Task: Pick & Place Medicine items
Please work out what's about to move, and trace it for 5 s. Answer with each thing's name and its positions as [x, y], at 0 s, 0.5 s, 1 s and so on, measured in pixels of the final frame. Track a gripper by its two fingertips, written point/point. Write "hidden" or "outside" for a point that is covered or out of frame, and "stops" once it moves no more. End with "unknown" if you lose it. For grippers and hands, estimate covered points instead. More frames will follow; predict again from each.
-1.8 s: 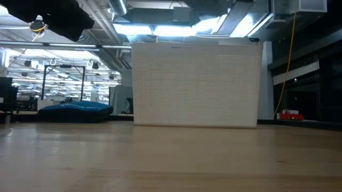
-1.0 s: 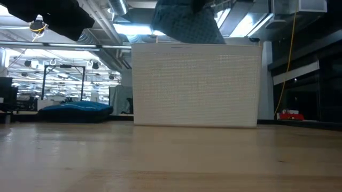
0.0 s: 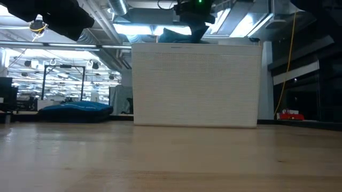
right gripper: [191, 47]/[194, 47] [192, 48]/[196, 49] [193, 49]/[197, 50] [192, 49]/[196, 50] [183, 40]/[188, 43] [167, 22]/[174, 26] [158, 11]/[165, 16] outside outside outside outside

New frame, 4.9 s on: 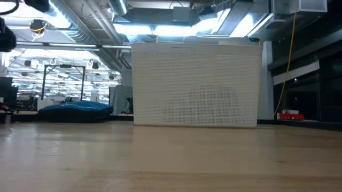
left gripper: outside [61, 42]/[65, 22] [67, 52]/[71, 33] [69, 64]/[75, 44] [67, 77]/[74, 61] [67, 80]/[77, 73] [71, 61]/[87, 43] [70, 61]/[89, 47] [69, 61]/[91, 49] stops
right gripper: outside outside [293, 29]/[292, 11] [294, 53]/[292, 35] [295, 64]/[291, 45] [295, 66]/[291, 46] [293, 68]/[290, 49] [293, 70]/[289, 51] stops

